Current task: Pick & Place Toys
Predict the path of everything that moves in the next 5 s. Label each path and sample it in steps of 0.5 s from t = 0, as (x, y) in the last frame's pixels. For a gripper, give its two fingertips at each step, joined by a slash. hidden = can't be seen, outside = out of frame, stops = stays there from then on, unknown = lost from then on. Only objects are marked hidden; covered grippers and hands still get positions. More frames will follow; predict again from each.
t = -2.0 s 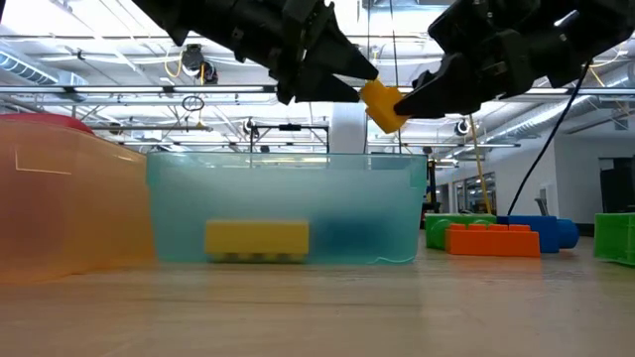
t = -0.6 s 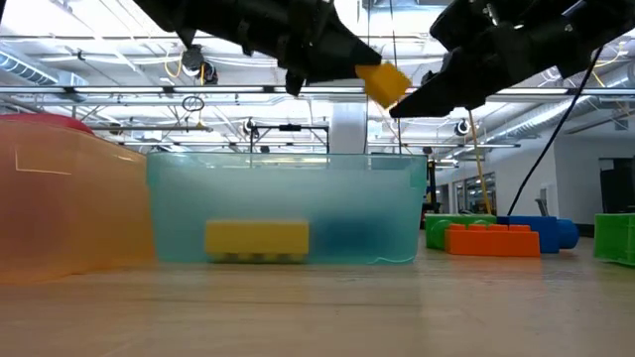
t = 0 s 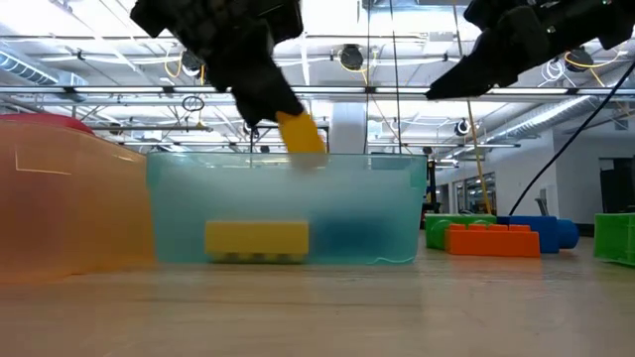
small yellow block: (302, 139) (241, 208) (238, 222) (236, 228) stops
robot's left gripper: (306, 123)/(303, 112) (268, 181)/(266, 168) (291, 169)/(294, 140) (294, 167)/(299, 138) (298, 163)/(303, 134) (301, 161)/(305, 133) stops
robot's right gripper: (435, 87)/(429, 93) (478, 142)/(471, 145) (513, 175)/(520, 177) (525, 205)/(525, 205) (434, 189)/(434, 189) (443, 192)/(446, 193) (459, 226)/(459, 220) (459, 203)/(461, 202) (489, 208)/(494, 208) (460, 202)/(463, 200) (462, 209)/(465, 207)

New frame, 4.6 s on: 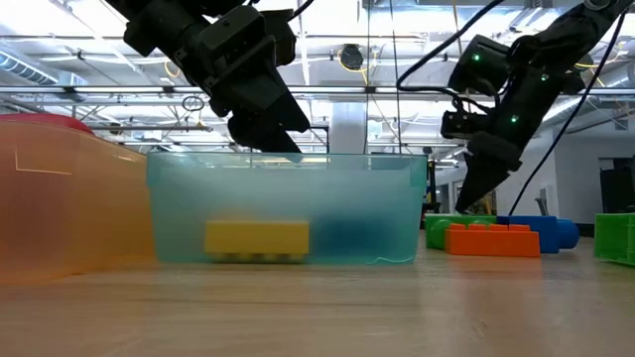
small orange block: hidden hidden (440, 225) (441, 212) (416, 149) (389, 104) (372, 92) (371, 90) (345, 117) (297, 153) (267, 185)
robot's left gripper: (303, 159)/(309, 130) (304, 158)/(309, 129) (306, 155)/(312, 126) (307, 155)/(313, 125) (334, 115)/(354, 82) (350, 106)/(378, 67) (351, 107)/(379, 67) (363, 96)/(372, 80) (353, 100)/(361, 87) (281, 172)/(287, 161) (284, 165)/(292, 140)
robot's right gripper: (460, 202)/(463, 201) (465, 216)/(468, 213) (449, 221)/(450, 218) (449, 218)/(448, 216) (423, 147)/(422, 143) (391, 98)/(391, 91) (380, 93)/(380, 85) (377, 93)/(377, 83) (395, 78)/(395, 72) (408, 92)/(410, 92) (406, 163)/(403, 166)

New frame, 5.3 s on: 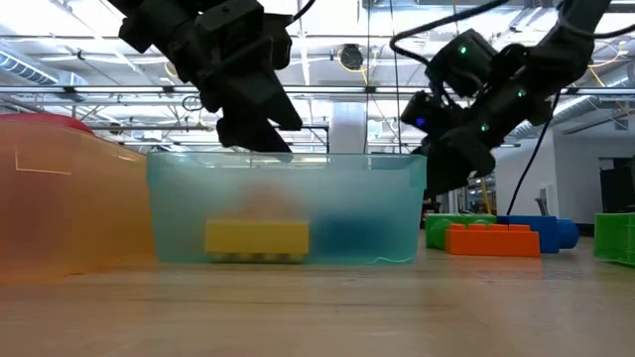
small orange block: (268, 206) (281, 209) (286, 210) stops
dark green block: hidden hidden hidden (396, 137) (382, 101) (369, 81) (366, 88) (359, 96) (329, 113) (312, 161) (306, 190)
robot's left gripper: (293, 159)/(300, 129) (299, 154)/(306, 125) (301, 152)/(307, 123) (317, 134)/(327, 103) (339, 93)/(358, 56) (355, 102)/(376, 64) (366, 102)/(382, 73) (369, 96)/(374, 85) (336, 109)/(338, 98) (323, 164)/(319, 152) (341, 160)/(333, 131)
robot's right gripper: (400, 200)/(393, 198) (402, 230)/(391, 225) (398, 231)/(391, 227) (404, 187)/(399, 184) (389, 102)/(385, 94) (370, 92)/(368, 83) (370, 93)/(368, 83) (374, 99)/(374, 89) (404, 75)/(403, 70) stops

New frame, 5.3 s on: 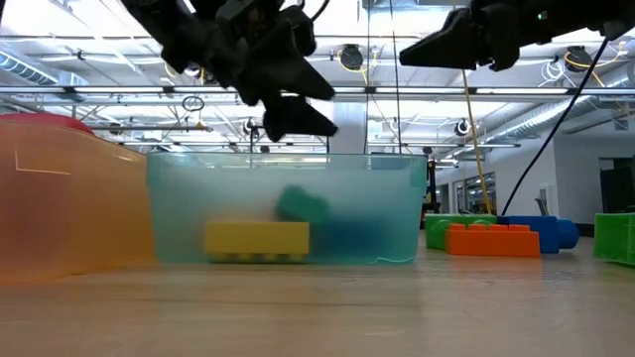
small yellow block: hidden hidden hidden hidden hidden hidden (447, 185) (409, 128) (387, 111) (380, 112) (344, 102)
robot's left gripper: (339, 133)/(335, 99) (318, 119)/(319, 94) (318, 118)/(321, 91) (318, 118)/(321, 91) (318, 118)/(321, 90) (319, 117)/(321, 90) (323, 111)/(326, 80) (349, 97)/(359, 69) (372, 99)/(385, 81) (375, 101)/(382, 92) (354, 72)/(358, 63)
robot's right gripper: (405, 61)/(404, 58) (455, 136)/(454, 135) (538, 185)/(515, 183) (500, 211)/(482, 201) (483, 213)/(464, 202) (488, 221)/(467, 216) (473, 210)/(466, 207) (405, 123)/(401, 124) (389, 118)/(384, 119) (384, 120)/(379, 121) (398, 115)/(390, 117)

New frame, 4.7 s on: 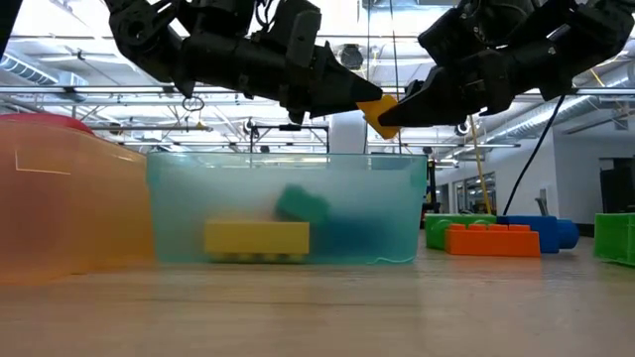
small yellow block: (380, 114) (319, 94) (261, 180) (226, 232) stops
small blue block: hidden hidden hidden hidden hidden (429, 229) (424, 212) (401, 138) (377, 94) (370, 97) (345, 91)
robot's left gripper: (375, 101)/(380, 95) (323, 81)/(321, 70) (311, 151)/(300, 134) (336, 147)/(328, 104) (336, 149)/(331, 106) (337, 149)/(336, 110) (345, 137)/(344, 94) (350, 114)/(372, 70) (369, 121)/(395, 76) (381, 120)/(396, 94) (366, 87)/(370, 76)
robot's right gripper: (384, 121)/(380, 122) (413, 98)/(403, 102) (425, 91)/(416, 98) (467, 193)/(451, 192) (447, 222)/(434, 218) (444, 222)/(433, 219) (438, 218)/(433, 216) (414, 123)/(411, 118) (388, 98)/(386, 91) (388, 103)/(387, 95) (404, 80)/(404, 74)

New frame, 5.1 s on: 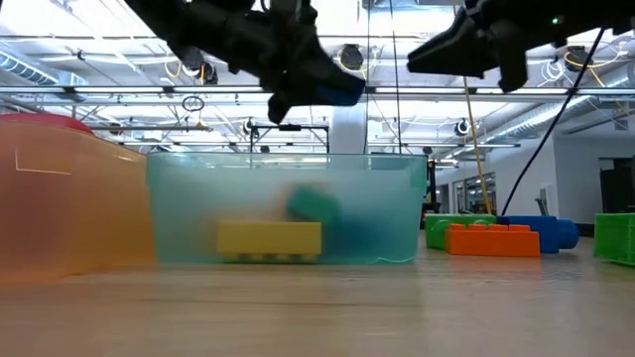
small blue block: (340, 90) (295, 134) (288, 157) (258, 201) stops
light green block: (460, 231) (460, 231) (460, 231) (460, 231) (459, 231) (451, 231) (444, 201) (427, 132) (412, 92) (397, 83) (382, 74)
large blue block: (538, 234) (538, 234) (538, 234) (538, 234) (539, 234) (547, 234) (553, 233) stops
robot's left gripper: (355, 97)/(359, 87) (309, 152)/(307, 144) (306, 159)/(310, 148) (314, 152)/(327, 132) (342, 116)/(359, 83) (350, 101)/(368, 64) (355, 92)/(373, 52) (372, 116)/(400, 68) (414, 121)/(445, 72) (425, 110)/(439, 88) (401, 86)/(415, 66)
robot's right gripper: (411, 69)/(411, 64) (452, 70)/(450, 69) (454, 52)/(452, 53) (469, 44)/(455, 53) (482, 192)/(458, 191) (480, 242)/(464, 235) (467, 227)/(456, 222) (441, 133)/(434, 128) (429, 119)/(422, 112) (431, 120)/(423, 112) (457, 112)/(444, 107)

